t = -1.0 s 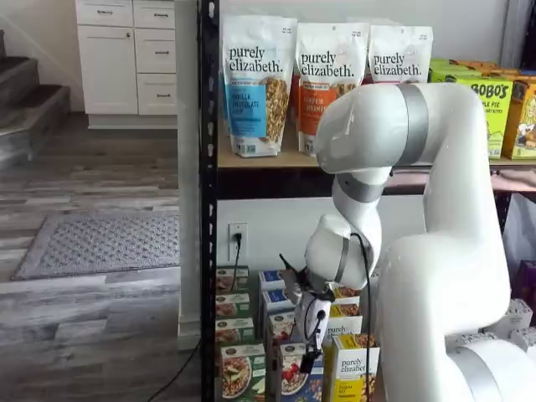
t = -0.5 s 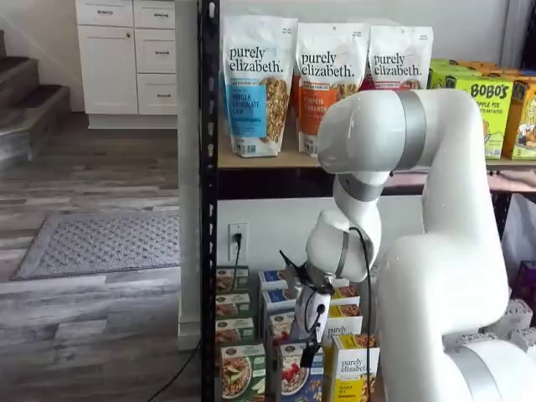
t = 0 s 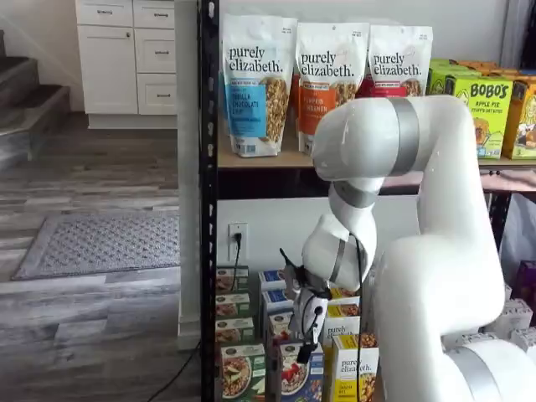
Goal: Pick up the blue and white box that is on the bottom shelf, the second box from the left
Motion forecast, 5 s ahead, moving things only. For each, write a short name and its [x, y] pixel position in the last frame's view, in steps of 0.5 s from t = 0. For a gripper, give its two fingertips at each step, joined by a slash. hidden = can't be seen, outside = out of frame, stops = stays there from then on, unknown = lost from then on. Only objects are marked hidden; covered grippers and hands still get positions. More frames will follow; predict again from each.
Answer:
robot gripper: [301, 362]/[290, 342] [301, 363]/[289, 344] [300, 365]/[289, 345] [301, 368]/[290, 349] [302, 373]/[291, 353] [303, 377]/[292, 358] [303, 379]/[292, 360] [303, 380]/[292, 361] [302, 379]/[294, 365] [301, 379]/[295, 368] [301, 380]/[295, 370]

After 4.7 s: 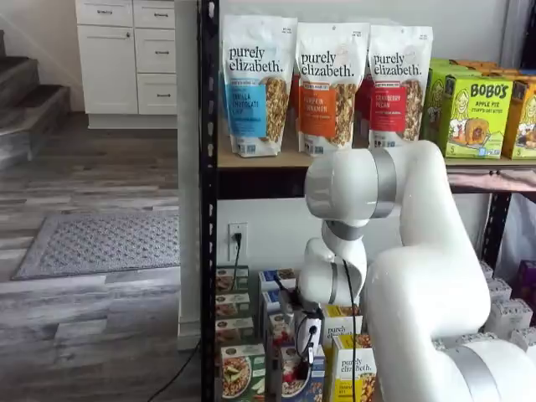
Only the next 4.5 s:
blue and white oatmeal box: [301, 379] [302, 381] [303, 383] [305, 385] [309, 386] [314, 384] [320, 381] [320, 375] [319, 369] [320, 368]
robot gripper: [301, 379]/[295, 369] [301, 381]/[295, 370] [302, 383]/[296, 372] [303, 385]/[297, 374] [308, 386]/[301, 375] [313, 384]/[306, 372] [319, 379]/[312, 368] [320, 371]/[312, 361] [320, 364]/[312, 354] [321, 362]/[313, 352]

